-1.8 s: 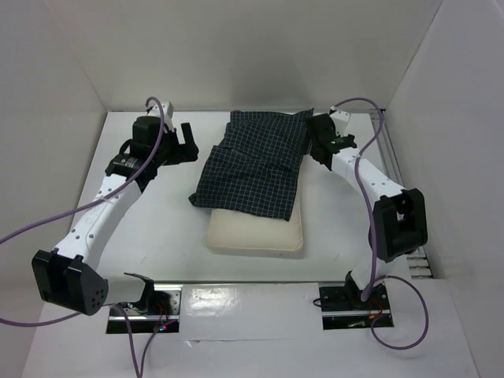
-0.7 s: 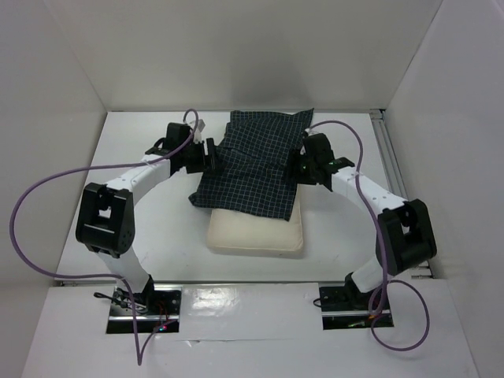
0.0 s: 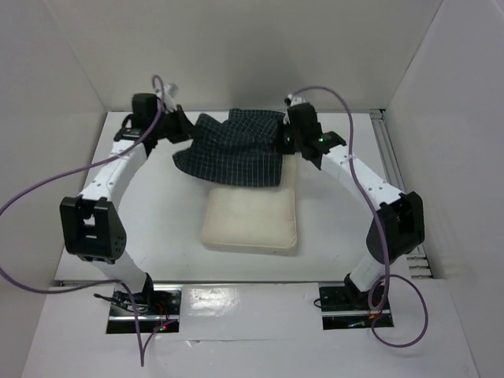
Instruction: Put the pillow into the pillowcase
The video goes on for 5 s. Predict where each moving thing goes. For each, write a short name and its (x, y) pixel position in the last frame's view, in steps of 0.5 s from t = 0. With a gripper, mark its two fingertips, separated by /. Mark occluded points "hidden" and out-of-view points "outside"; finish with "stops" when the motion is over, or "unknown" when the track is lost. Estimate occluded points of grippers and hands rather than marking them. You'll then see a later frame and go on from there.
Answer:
cream pillow with bear print: (252, 183) (252, 183) (254, 183) (262, 181) (285, 180) (307, 180) (328, 180) stops
dark plaid pillowcase: (234, 150) (169, 150) (169, 163) (177, 176) (181, 181) (184, 187) (184, 187) (184, 187) (190, 189) (204, 192) (213, 194)
robot's left gripper: (200, 133)/(200, 133) (133, 114)/(133, 114) (156, 190)/(156, 190) (161, 190)/(161, 190) (185, 200)/(207, 192) (154, 187)/(176, 179) (147, 192)/(167, 184) (131, 185)/(151, 173) (144, 183)/(164, 174) (186, 198)/(208, 199) (202, 195)/(221, 203)
robot's right gripper: (272, 147)/(272, 147) (213, 130)/(213, 130) (254, 183)/(278, 182) (279, 195)/(279, 195) (307, 149)/(330, 156) (292, 178)/(292, 178) (245, 179)/(271, 176) (207, 229)/(224, 219) (238, 219)/(238, 219) (257, 211)/(280, 204) (281, 186)/(306, 187)

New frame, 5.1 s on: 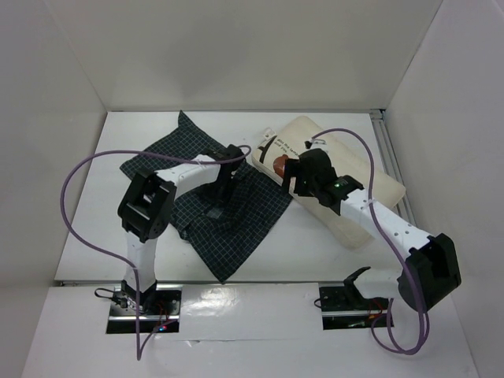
cream pillow with bear print: (328, 180) (328, 180) (328, 180) (331, 183) (300, 212) (294, 218) (285, 212) (275, 205) (267, 205) (264, 205) (263, 205)
dark plaid pillowcase: (213, 194) (213, 194) (213, 193) (213, 193) (207, 197) (204, 195) (203, 191) (202, 187) (200, 187) (199, 185) (198, 183)
robot's left gripper: (201, 198)/(218, 206) (202, 197)/(203, 197) (211, 180)/(211, 180) (211, 180)/(211, 180) (205, 174)/(205, 174) (207, 172)/(207, 172) (204, 176)/(204, 176) (206, 177)/(206, 177) (212, 180)/(212, 180) (212, 181)/(212, 181) (216, 186)/(216, 186)
robot's right gripper: (283, 185)/(308, 187) (285, 185)/(310, 187) (271, 158)/(296, 159) (291, 159)/(291, 159) (269, 212)/(269, 212) (259, 224)/(259, 224) (240, 199)/(240, 199) (229, 201)/(229, 201) (220, 204)/(245, 194) (311, 204)/(336, 215) (305, 229)/(306, 229)

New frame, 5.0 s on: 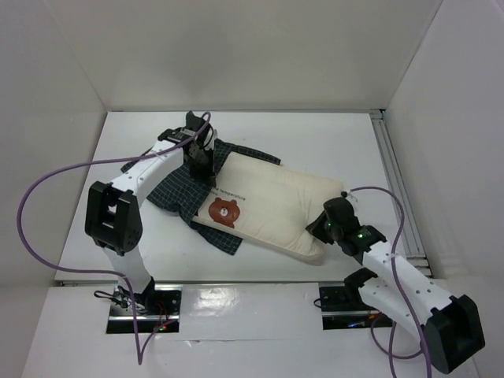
cream pillow with bear print: (263, 205) (258, 207) (253, 201) (252, 199) (252, 199) (252, 199) (253, 176) (248, 180) (243, 180) (237, 184) (205, 213)
dark plaid pillowcase: (198, 183) (202, 172) (192, 168) (189, 167) (189, 167) (189, 167) (186, 156) (173, 162) (169, 166) (165, 169) (155, 172)
robot's left gripper: (215, 185)/(215, 185) (235, 188)/(235, 188) (192, 164)/(216, 160) (166, 219)/(185, 205) (178, 227)/(191, 215) (189, 221)/(189, 221) (207, 201)/(207, 201) (218, 207)/(218, 207) (194, 200)/(208, 194) (191, 167)/(210, 160) (184, 169)/(204, 164)
robot's right gripper: (307, 229)/(309, 231) (290, 238)/(290, 238) (276, 210)/(304, 210) (245, 209)/(271, 197) (227, 210)/(251, 195) (218, 219)/(236, 201) (225, 171)/(225, 171) (223, 174)/(223, 174) (262, 159)/(287, 160) (284, 172)/(285, 172) (250, 234)/(271, 229)

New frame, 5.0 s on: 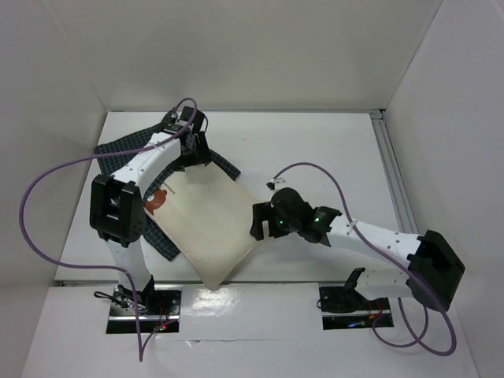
cream pillow with bear print: (203, 215) (207, 216) (209, 216) (210, 221) (217, 220) (225, 218) (231, 217) (231, 217) (234, 217) (261, 201) (260, 204)
dark plaid pillowcase: (154, 172) (154, 171) (154, 171) (159, 171) (178, 168) (196, 165) (208, 161) (211, 161) (210, 161) (218, 155) (219, 157)
robot's left gripper: (185, 170)/(205, 164) (202, 176)/(223, 173) (213, 179)/(213, 179) (214, 181)/(214, 181) (214, 179)/(214, 179) (228, 177)/(228, 177) (238, 171)/(250, 170) (182, 164)/(202, 157) (147, 219)/(162, 201) (166, 217)/(181, 202) (189, 209)/(205, 200)
robot's right gripper: (251, 231)/(274, 226) (258, 182)/(281, 182) (235, 167)/(255, 162) (226, 170)/(229, 169) (240, 183)/(240, 183) (262, 204)/(262, 204) (276, 206)/(297, 201) (244, 183)/(269, 173) (184, 226)/(205, 209) (234, 190)/(234, 190) (232, 195)/(232, 195)

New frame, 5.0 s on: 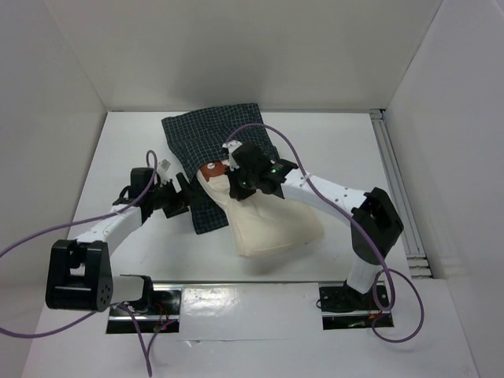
cream pillow with bear print: (260, 204) (261, 203) (261, 203) (260, 195) (252, 190) (256, 176) (250, 206) (230, 204) (196, 214) (194, 212) (198, 206)
dark plaid pillowcase: (219, 157) (219, 157) (219, 157) (220, 152) (215, 158) (218, 159) (208, 164) (212, 160) (211, 163) (212, 163) (217, 161)
robot's left gripper: (189, 209)/(204, 199) (190, 210)/(208, 203) (202, 212)/(210, 208) (218, 205)/(218, 205) (224, 211)/(224, 211) (223, 211)/(223, 211) (182, 203)/(202, 196) (204, 196)/(222, 192) (214, 203)/(240, 206) (220, 210)/(221, 211) (221, 193)/(221, 193)
robot's right gripper: (232, 195)/(232, 195) (234, 193)/(234, 193) (235, 194)/(235, 194) (235, 188)/(235, 188) (216, 169)/(216, 169) (227, 154)/(227, 154) (232, 193)/(251, 186) (271, 205)/(271, 205) (272, 187)/(291, 190) (254, 209)/(274, 209) (249, 204)/(249, 204)

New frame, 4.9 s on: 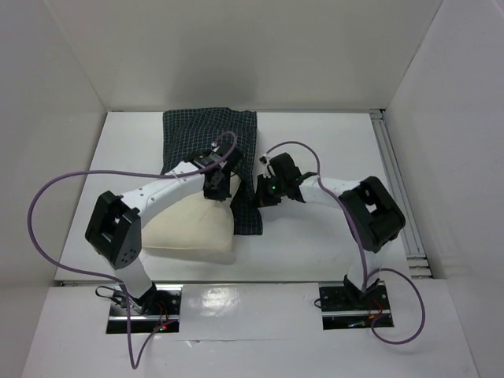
cream pillow with bear print: (194, 207) (212, 202) (225, 200) (226, 199) (248, 199) (281, 202) (287, 200) (288, 201) (288, 202) (288, 202) (276, 187)
dark plaid pillowcase: (211, 161) (239, 162) (261, 162) (260, 163) (261, 164) (266, 164) (267, 170) (265, 174) (264, 175) (264, 175) (256, 167)
robot's left gripper: (220, 199)/(220, 199) (228, 181)/(228, 181) (240, 194)/(256, 192) (159, 166)/(183, 152) (157, 180)/(179, 167) (188, 212)/(208, 202) (211, 224)/(230, 221) (219, 222)/(239, 222) (212, 225)/(229, 222) (231, 227)/(245, 228) (244, 216)/(244, 216)
robot's right gripper: (251, 206)/(251, 206) (250, 213)/(250, 213) (271, 227)/(290, 223) (212, 195)/(237, 186) (247, 207)/(247, 207) (254, 197)/(280, 190) (262, 192)/(262, 192) (264, 188)/(264, 188) (264, 188)/(264, 188) (263, 189)/(263, 189) (258, 178)/(258, 178)

